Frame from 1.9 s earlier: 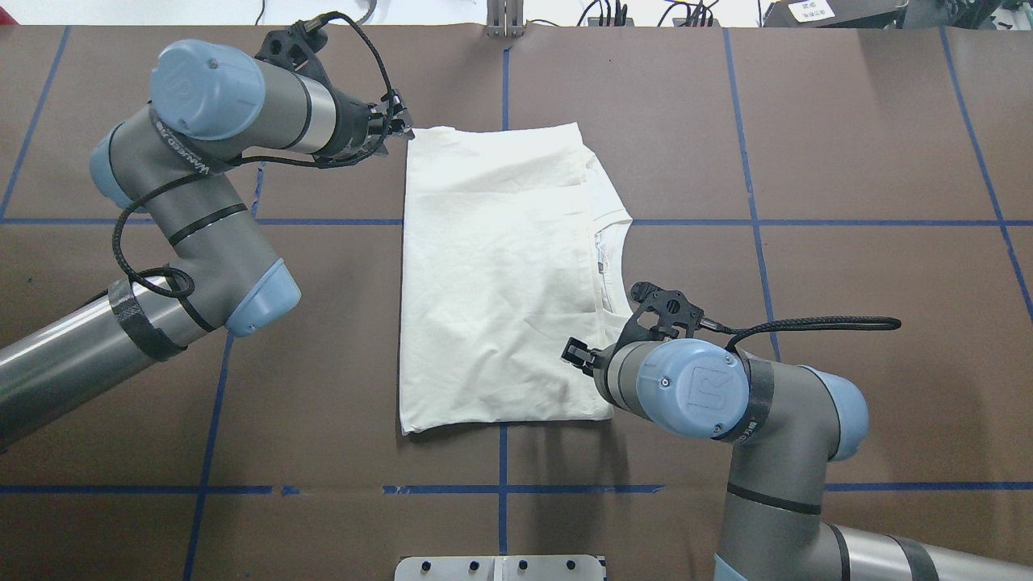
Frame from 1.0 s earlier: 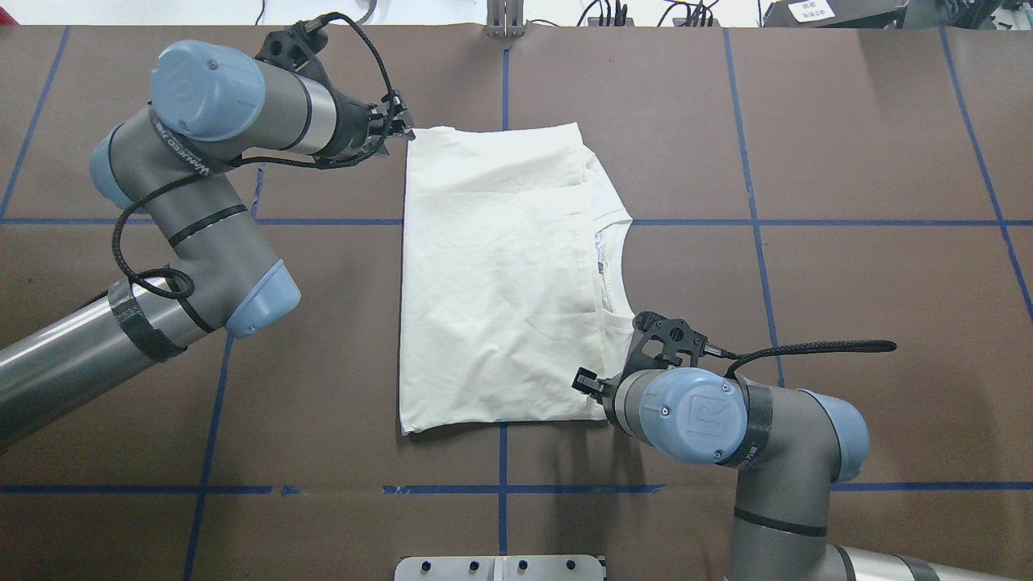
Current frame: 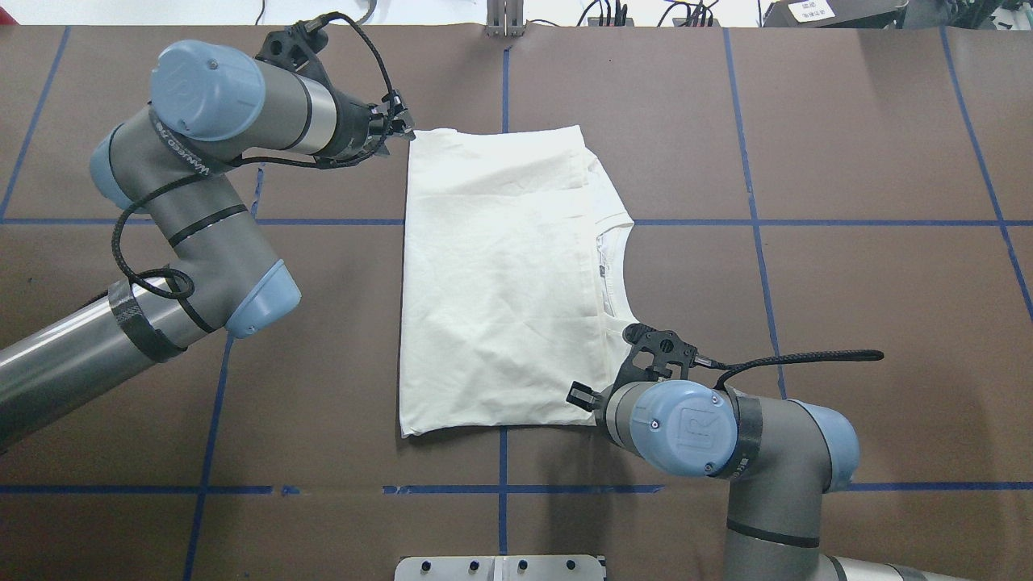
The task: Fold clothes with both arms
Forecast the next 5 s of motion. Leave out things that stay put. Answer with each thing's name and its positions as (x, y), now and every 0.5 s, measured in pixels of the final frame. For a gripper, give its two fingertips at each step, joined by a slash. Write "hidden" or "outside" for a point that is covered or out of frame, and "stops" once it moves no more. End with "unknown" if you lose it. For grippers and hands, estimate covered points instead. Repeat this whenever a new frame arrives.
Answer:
white T-shirt: (510, 279) (510, 279) (510, 281) (510, 281) (510, 281) (510, 281) (510, 281) (512, 285) (515, 295) (516, 311) (520, 299)
robot's left gripper: (387, 150)/(411, 134) (389, 236)/(412, 218) (385, 351)/(411, 331) (393, 402)/(419, 383) (394, 411)/(417, 394) (391, 418)/(412, 403) (400, 423)/(410, 416) (404, 423)/(404, 423) (408, 430)/(408, 430) (409, 430)/(410, 430) (412, 308)/(412, 307)
robot's right gripper: (600, 407)/(603, 408) (596, 404)/(599, 405) (596, 404)/(598, 405) (595, 404)/(598, 405) (594, 403)/(598, 404) (594, 403)/(597, 404) (594, 403)/(597, 404) (611, 409)/(614, 411) (606, 426)/(609, 427) (607, 413)/(610, 415) (610, 267)/(612, 269)

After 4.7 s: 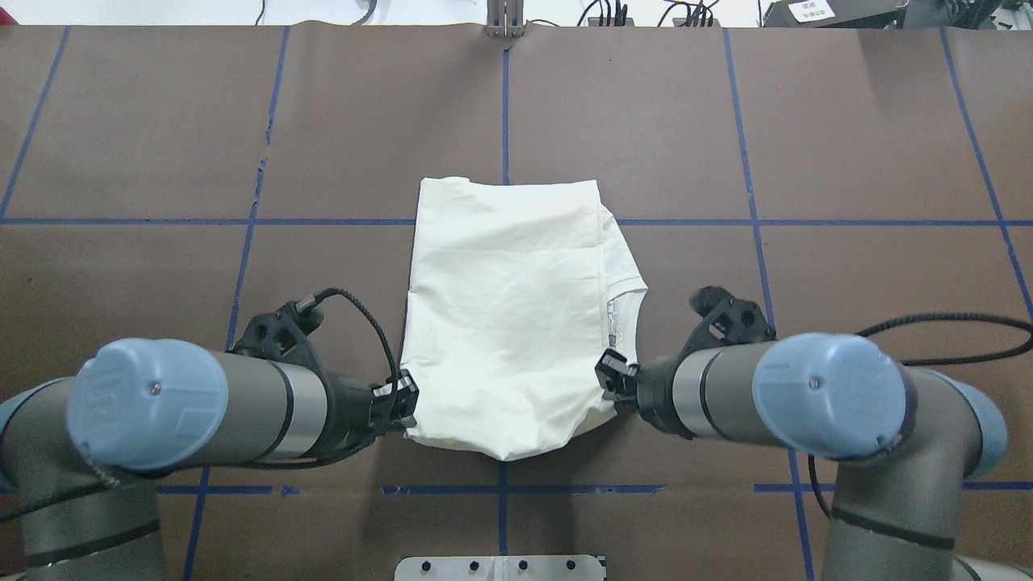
white T-shirt: (516, 316) (521, 292) (526, 267) (530, 246) (535, 240) (540, 238) stops
robot's left gripper: (411, 400)/(412, 400) (412, 273)/(412, 272) (419, 216)/(420, 215) (414, 194)/(417, 193) (382, 175)/(394, 169) (409, 236)/(409, 236) (446, 260)/(446, 260) (466, 289)/(466, 289) (476, 344)/(477, 344) (457, 336)/(459, 335) (427, 284)/(440, 276)
robot's right gripper: (610, 369)/(612, 371) (607, 237)/(610, 239) (596, 196)/(599, 198) (596, 189)/(598, 191) (605, 180)/(607, 182) (607, 176)/(609, 178) stops

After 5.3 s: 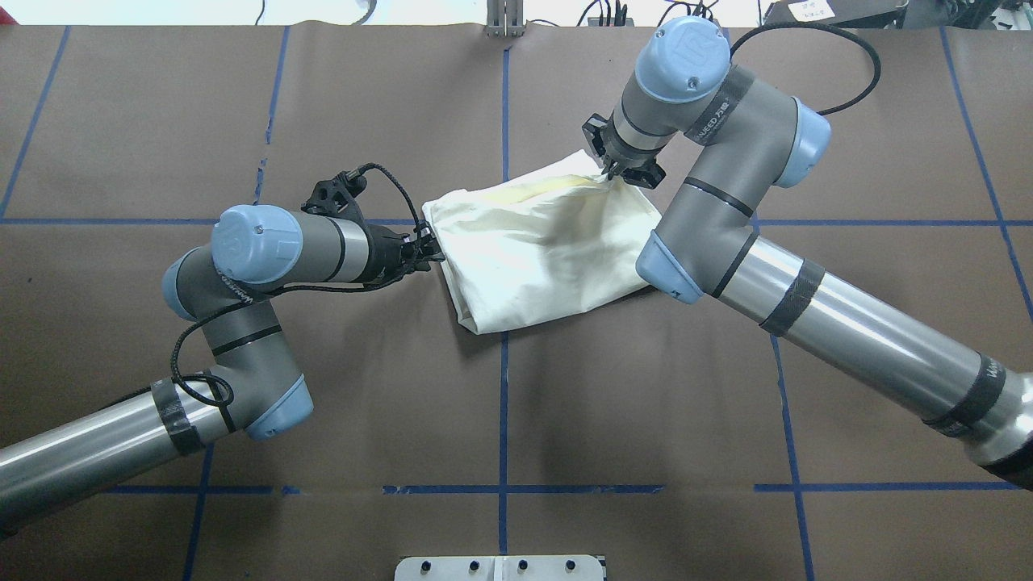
white T-shirt: (542, 245) (542, 245) (542, 245) (541, 243) (540, 240) (538, 236) (538, 232) (540, 228) stops
robot's left gripper: (429, 264)/(442, 255) (433, 246)/(446, 236) (440, 242)/(453, 233) (437, 243)/(447, 235) (441, 236)/(441, 235) (435, 213)/(436, 213) (429, 201)/(430, 201) (420, 202)/(420, 202) (408, 203)/(424, 189) (453, 175)/(460, 169) (520, 204)/(520, 204)
robot's right gripper: (608, 173)/(611, 175) (609, 174)/(611, 175) (609, 173)/(611, 175) (608, 173)/(610, 174) (608, 173)/(610, 175) (603, 168)/(605, 170) (603, 155)/(606, 157) (597, 150)/(601, 153) (586, 117)/(625, 145) (622, 86)/(669, 121) (648, 89)/(697, 124)

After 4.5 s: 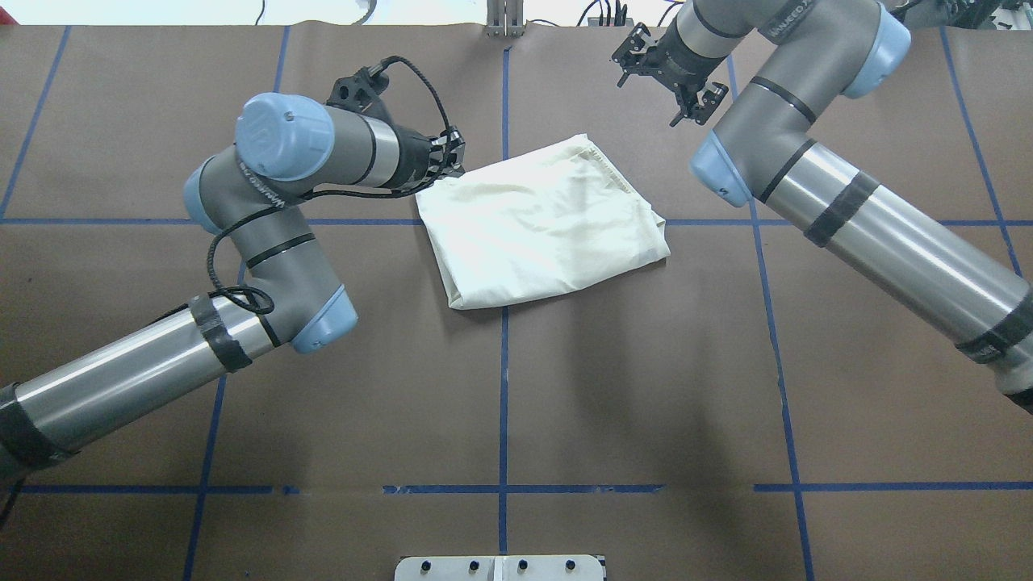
white T-shirt: (541, 224) (541, 224) (541, 224) (541, 224) (541, 224) (541, 224) (540, 225) (533, 234) (519, 250) (507, 259) (497, 266)
robot's left gripper: (456, 174)/(462, 170) (522, 205)/(523, 204) (547, 202)/(548, 202) (531, 165)/(532, 165) (499, 96)/(500, 96) (513, 157)/(513, 157) (492, 249)/(492, 248) (471, 281)/(472, 281) (454, 307)/(454, 307) (420, 317)/(421, 317) (407, 314)/(408, 314)
robot's right gripper: (624, 86)/(671, 121) (648, 90)/(697, 124) (659, 98)/(708, 132) (661, 109)/(710, 142) (656, 112)/(705, 145) stops

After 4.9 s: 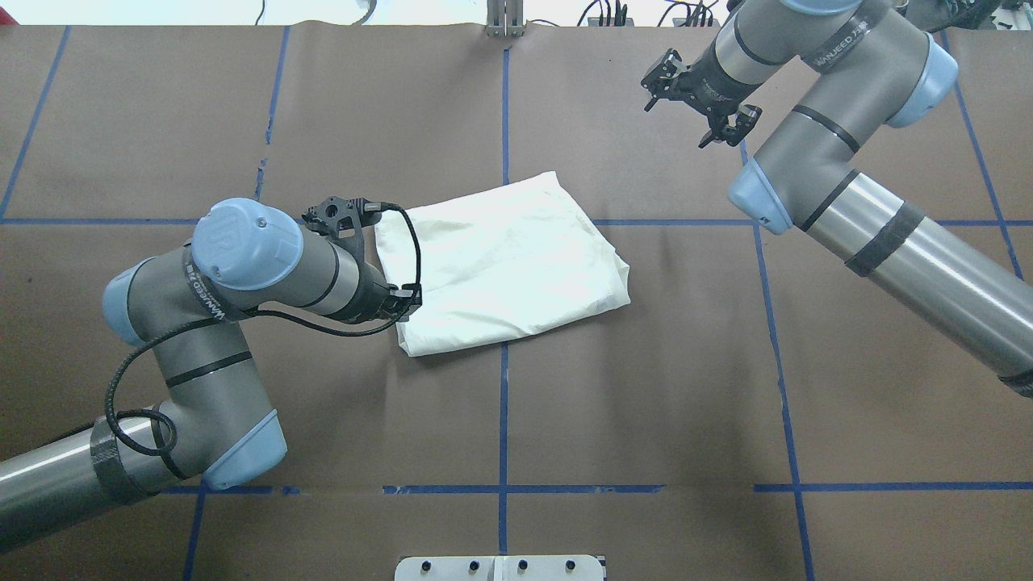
robot's left gripper: (405, 315)/(406, 315) (419, 330)/(420, 330) (412, 340)/(412, 340) (404, 344)/(405, 344) (390, 349)/(391, 349) (314, 311)/(315, 311) (131, 186)/(131, 186) outside outside outside outside
robot's right gripper: (650, 109)/(700, 142) (650, 109)/(700, 142) (649, 108)/(699, 141) (649, 107)/(698, 141) (652, 109)/(701, 142) (697, 114)/(749, 144) (843, 96)/(899, 120) (1013, 129)/outside outside stops

